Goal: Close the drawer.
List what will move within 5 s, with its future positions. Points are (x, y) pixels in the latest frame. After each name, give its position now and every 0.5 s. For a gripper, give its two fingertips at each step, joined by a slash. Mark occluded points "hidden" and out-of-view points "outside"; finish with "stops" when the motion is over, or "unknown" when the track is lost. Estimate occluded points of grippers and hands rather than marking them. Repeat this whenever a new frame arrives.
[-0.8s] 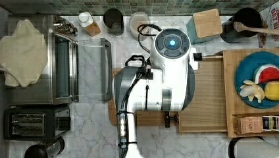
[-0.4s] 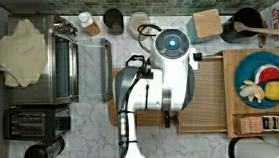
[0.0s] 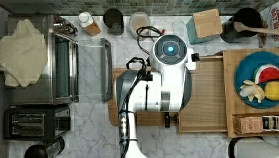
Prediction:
wooden drawer with black handle: (203, 94) (203, 94) (203, 94) (203, 94) (203, 94) (205, 94) (216, 94) (230, 94) (243, 94) (248, 93) (248, 93)
gripper: (163, 73)/(160, 71) (160, 83)/(157, 82) (152, 83)/(148, 82) (152, 85)/(148, 84) (153, 90)/(150, 90) (164, 90)/(160, 90) (173, 91)/(170, 91) (197, 89)/(193, 89) (212, 90)/(208, 90) stops

